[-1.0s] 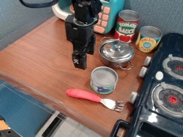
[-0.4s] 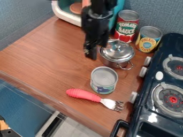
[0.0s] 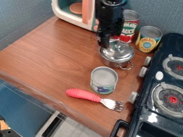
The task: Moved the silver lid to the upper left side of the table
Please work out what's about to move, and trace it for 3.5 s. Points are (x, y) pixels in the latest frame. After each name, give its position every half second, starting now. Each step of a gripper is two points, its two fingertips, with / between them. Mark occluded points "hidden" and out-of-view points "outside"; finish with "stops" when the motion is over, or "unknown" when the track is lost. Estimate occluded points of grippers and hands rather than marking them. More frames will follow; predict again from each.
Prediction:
silver pot lid: (117, 51) (117, 51) (117, 51) (109, 42) (94, 26) (59, 23) (49, 33) (51, 36)
black robot gripper: (104, 47)/(117, 36) (110, 49)/(119, 41) (116, 51)/(120, 46) (109, 43)/(112, 40) (95, 28)/(97, 25) (59, 25)/(62, 22) (49, 34)/(53, 29) (49, 36)/(56, 28)

